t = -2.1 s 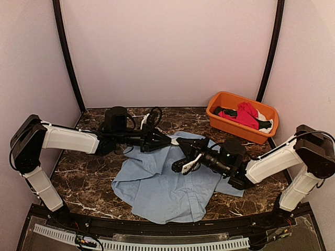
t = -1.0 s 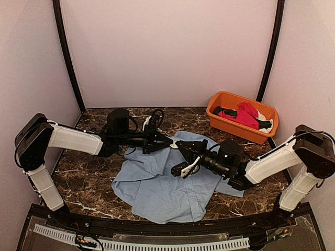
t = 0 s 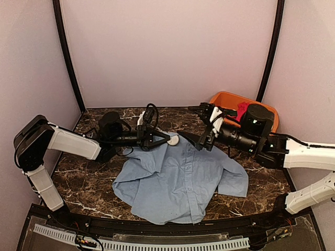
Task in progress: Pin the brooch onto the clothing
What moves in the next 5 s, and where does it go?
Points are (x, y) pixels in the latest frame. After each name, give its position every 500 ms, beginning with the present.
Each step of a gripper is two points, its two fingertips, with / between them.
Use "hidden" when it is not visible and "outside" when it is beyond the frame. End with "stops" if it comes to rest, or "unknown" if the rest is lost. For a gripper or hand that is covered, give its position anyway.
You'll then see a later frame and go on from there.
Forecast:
robot's left gripper: (169, 139)/(169, 138) (168, 133)/(167, 133) (167, 133)/(167, 133) (167, 134)/(167, 134) (167, 138)/(167, 136) (168, 141)/(168, 139) (170, 140)/(170, 139) (169, 141)/(169, 139) (161, 130)/(162, 129) (160, 133)/(163, 134) (167, 138)/(169, 139)
robot's right gripper: (178, 131)/(188, 109) (182, 137)/(187, 135) (174, 137)/(176, 140) (173, 134)/(173, 134) (173, 136)/(174, 136) (175, 138)/(176, 138) (175, 137)/(176, 137) (175, 138)/(176, 138) (177, 136)/(177, 136) (176, 138)/(177, 138) (176, 140)/(176, 140)

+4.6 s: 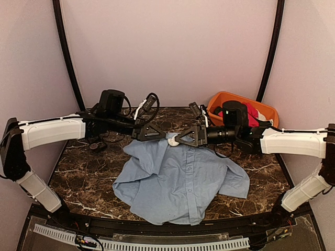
robot's left gripper: (163, 135)/(165, 136) (168, 138)/(169, 139) (169, 141)/(170, 142) (169, 140)/(171, 141) (168, 136)/(168, 137) (169, 141)/(169, 142) (169, 140)/(170, 141) (170, 143)/(171, 144) (168, 136)/(168, 137) (169, 141)/(169, 142) (169, 141)/(169, 142)

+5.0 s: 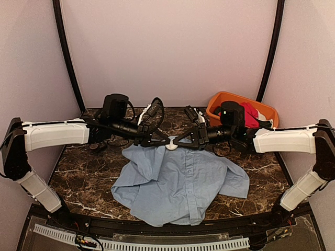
robot's left gripper: (169, 141)/(169, 142) (169, 142)/(169, 143) (169, 144)/(170, 145) (169, 146)/(170, 147) (169, 146)/(171, 148) stops

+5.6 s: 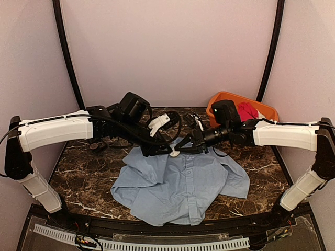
round white brooch: (174, 152) (175, 156) (174, 152) (174, 149) (173, 145) (173, 142) (173, 142) (173, 142) (172, 142) (168, 141) (170, 146)
robot's left gripper: (170, 149)/(172, 153) (171, 153)/(173, 158) (170, 154)/(172, 159) (171, 149)/(172, 155) (167, 149)/(170, 155) (162, 143)/(165, 148) (156, 138)/(161, 147) (162, 146)/(165, 154) (164, 150)/(164, 151) stops
robot's right gripper: (176, 148)/(176, 148) (177, 152)/(177, 152) (177, 151)/(177, 152) (174, 139)/(174, 139) (174, 138)/(174, 139) (175, 140)/(175, 140) (175, 140)/(175, 140) (174, 141)/(175, 141) (174, 140)/(175, 140) (169, 139)/(170, 140) (171, 144)/(172, 144)

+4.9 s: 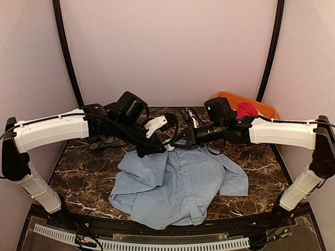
round white brooch: (170, 145) (171, 148) (171, 151) (170, 152) (169, 155) (167, 159) stops
robot's left gripper: (165, 150)/(165, 151) (164, 150)/(164, 150) (163, 149)/(163, 150) (161, 150)/(162, 151) (160, 151)/(160, 152) (156, 146)/(161, 154) (139, 122)/(156, 138) (149, 132)/(161, 150) (154, 142)/(164, 161) (157, 145)/(164, 162) (159, 147)/(165, 163)
robot's right gripper: (171, 144)/(171, 144) (172, 145)/(172, 146) (172, 149)/(173, 149) (171, 150)/(171, 150) (169, 154)/(170, 154) (168, 159)/(169, 159) (170, 160)/(170, 160) stops

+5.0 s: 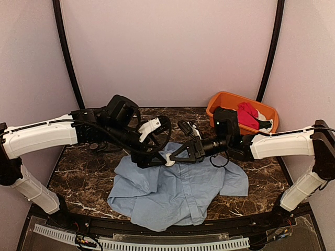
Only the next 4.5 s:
robot's left gripper: (160, 147)/(165, 163) (158, 146)/(163, 159) (161, 148)/(163, 159) (162, 152)/(165, 162) (162, 153)/(165, 162) (163, 154)/(166, 162) (163, 155)/(165, 162) (163, 158)/(167, 165) (164, 155)/(166, 163) (163, 153)/(165, 160)

